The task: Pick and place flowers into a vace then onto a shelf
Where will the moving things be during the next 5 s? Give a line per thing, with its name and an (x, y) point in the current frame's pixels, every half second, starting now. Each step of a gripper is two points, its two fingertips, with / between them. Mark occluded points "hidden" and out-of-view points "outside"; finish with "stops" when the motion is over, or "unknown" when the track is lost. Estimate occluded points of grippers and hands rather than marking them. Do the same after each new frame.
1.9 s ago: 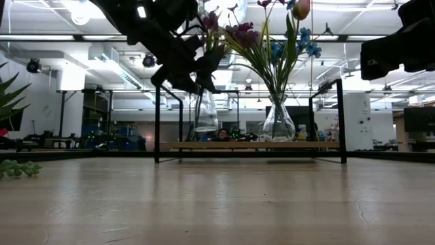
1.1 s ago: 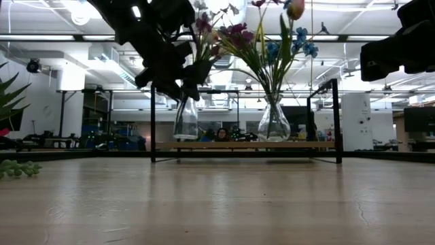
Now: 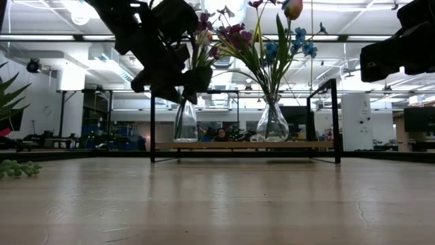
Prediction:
robot's left gripper: (182, 99)/(193, 99) (182, 98)/(197, 98) (179, 90)/(195, 89) (180, 77)/(195, 75) (171, 69)/(186, 67) (155, 40)/(164, 33) (141, 8)/(137, 2) (111, 25)/(111, 25) (101, 34)/(101, 34) (89, 37)/(89, 37) (85, 42)/(85, 42)
robot's right gripper: (363, 51)/(363, 51) (363, 51)/(363, 51) (363, 51)/(363, 51) (363, 51)/(363, 51) (363, 52)/(363, 52) (363, 51)/(363, 51) (363, 51)/(363, 51) (349, 55)/(348, 55) (364, 48)/(364, 48) stops

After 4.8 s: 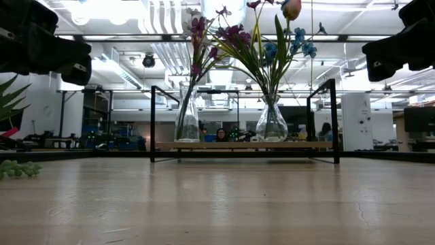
robot's left gripper: (84, 42)/(84, 42) (85, 42)/(85, 42) (87, 56)/(87, 56) (88, 68)/(88, 68) (88, 72)/(88, 72) stops

